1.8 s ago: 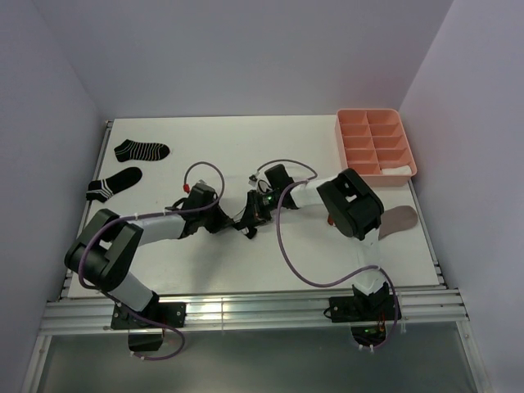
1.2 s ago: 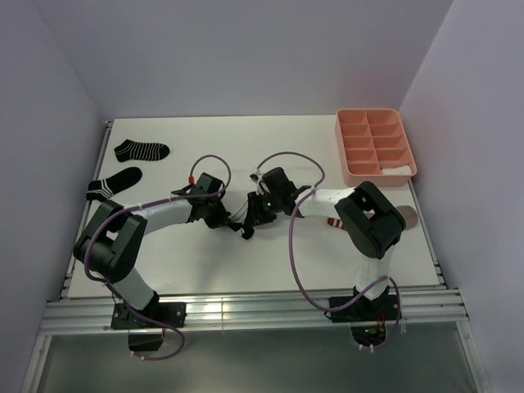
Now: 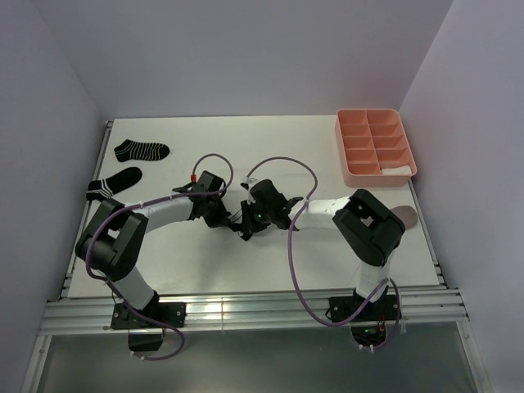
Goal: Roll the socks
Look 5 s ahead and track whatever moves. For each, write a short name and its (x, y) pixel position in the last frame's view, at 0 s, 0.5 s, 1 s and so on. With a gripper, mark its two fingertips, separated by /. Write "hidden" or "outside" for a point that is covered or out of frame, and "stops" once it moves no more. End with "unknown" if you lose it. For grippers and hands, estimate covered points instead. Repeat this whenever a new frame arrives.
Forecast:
robot's left gripper: (229, 223)/(229, 223) (230, 223)/(230, 223) (230, 223)/(230, 223) (230, 223)/(230, 223) (229, 223)/(230, 222) (210, 221)/(223, 213) (212, 235)/(223, 228) (223, 230)/(229, 226) (228, 228)/(234, 223) (231, 227)/(235, 224) (239, 221)/(239, 221)

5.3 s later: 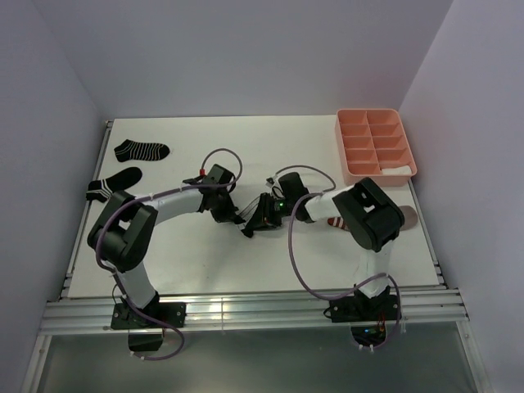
robot's left gripper: (235, 219)/(235, 219) (226, 221)/(226, 221) (226, 221)/(226, 221) (226, 222)/(226, 222) (223, 224)/(226, 223) (207, 229)/(223, 218) (212, 236)/(223, 228) (221, 231)/(228, 225) (231, 224)/(232, 223) (227, 219)/(227, 219) (224, 223)/(224, 223)
robot's right gripper: (247, 226)/(250, 227) (234, 224)/(242, 220) (228, 241)/(235, 234) (227, 239)/(234, 233) (231, 235)/(231, 235) (235, 234)/(235, 234) (237, 235)/(237, 235) (237, 235)/(237, 235) (238, 235)/(238, 235) (239, 219)/(244, 218) (226, 238)/(234, 232)

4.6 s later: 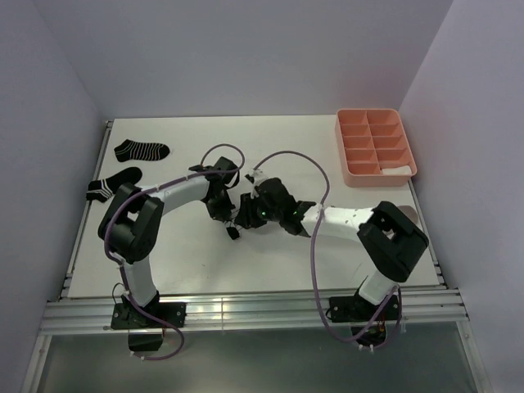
robot's left gripper: (225, 221)/(225, 221) (224, 223)/(224, 223) (224, 223)/(224, 223) (219, 225)/(227, 223) (205, 223)/(219, 213) (210, 236)/(222, 226) (222, 231)/(229, 224) (233, 224)/(233, 224) (230, 221)/(231, 221) stops
robot's right gripper: (235, 221)/(241, 219) (226, 239)/(234, 232) (225, 237)/(232, 231) (230, 234)/(230, 234) (233, 236)/(233, 236) (235, 236)/(235, 236) (236, 235)/(236, 235) (240, 232)/(243, 233) (236, 234)/(247, 228) (224, 236)/(235, 229) (233, 229)/(233, 229)

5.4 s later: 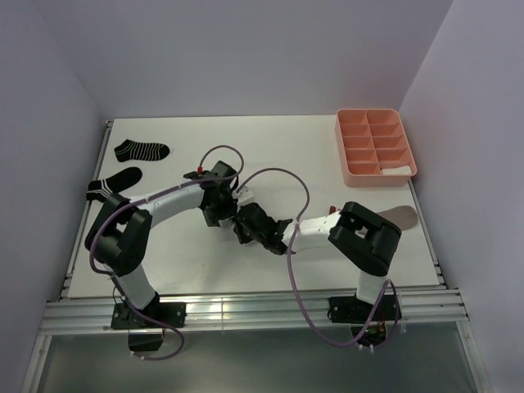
robot's left gripper: (220, 225)/(235, 219) (215, 223)/(229, 214) (221, 228)/(232, 220) (229, 228)/(236, 223) (235, 221)/(235, 221) (229, 219)/(229, 219) (228, 220)/(228, 220) (228, 220)/(228, 220) (228, 220)/(228, 220) (228, 221)/(229, 220) (216, 226)/(232, 218)
robot's right gripper: (236, 229)/(236, 229) (237, 230)/(237, 230) (241, 230)/(241, 230) (242, 230)/(242, 230) (243, 225)/(246, 227) (232, 231)/(243, 226) (223, 236)/(234, 228) (227, 232)/(238, 223) (229, 234)/(240, 225) (235, 230)/(235, 230) (238, 230)/(238, 230)

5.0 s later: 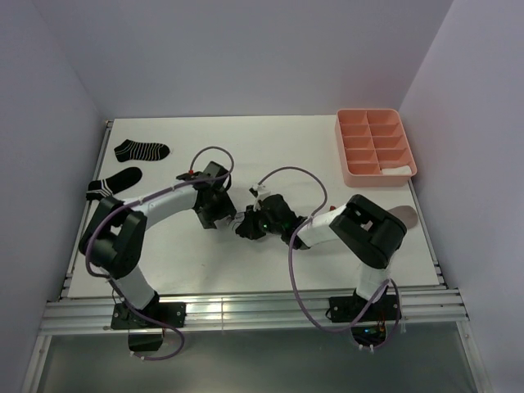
white sock with black stripes: (242, 223) (242, 224) (242, 224) (242, 224) (242, 220) (242, 217) (241, 216) (240, 215) hidden (234, 220) (231, 222)
robot's left gripper: (217, 227)/(232, 218) (219, 228)/(228, 220) (222, 226)/(231, 219) (225, 225)/(232, 219) (232, 219)/(233, 218) (226, 209)/(228, 209) (229, 212)/(230, 211) (229, 213)/(230, 213) (229, 213)/(230, 212) (218, 213)/(230, 208) (212, 222)/(222, 215)
robot's right gripper: (238, 231)/(238, 231) (242, 232)/(242, 232) (242, 233)/(243, 233) (242, 233)/(242, 233) (242, 230)/(245, 232) (248, 230)/(259, 227) (227, 225)/(239, 217) (232, 226)/(242, 219) (238, 223)/(238, 223) (234, 226)/(234, 226) (234, 228)/(234, 228)

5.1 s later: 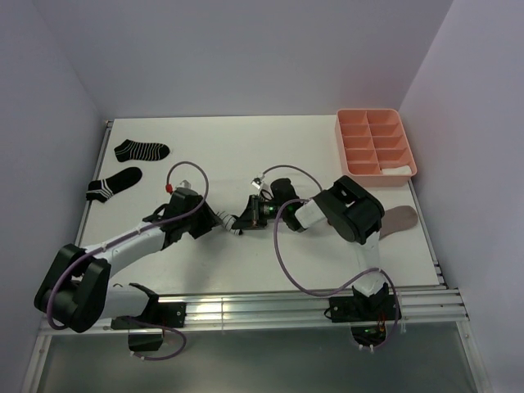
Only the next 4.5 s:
robot's left gripper: (211, 228)/(221, 221) (214, 227)/(223, 221) (220, 222)/(227, 217) (226, 217)/(229, 215) (226, 214)/(231, 213) (227, 214)/(232, 213) (228, 215)/(232, 214) (228, 214)/(232, 214) (227, 213)/(232, 212) (216, 183)/(233, 178)
robot's right gripper: (234, 228)/(234, 228) (234, 231)/(234, 231) (233, 230)/(233, 230) (234, 226)/(236, 227) (235, 224)/(246, 222) (231, 230)/(243, 221) (228, 228)/(240, 219) (226, 226)/(237, 218) (233, 221)/(234, 220) (248, 231)/(251, 229)

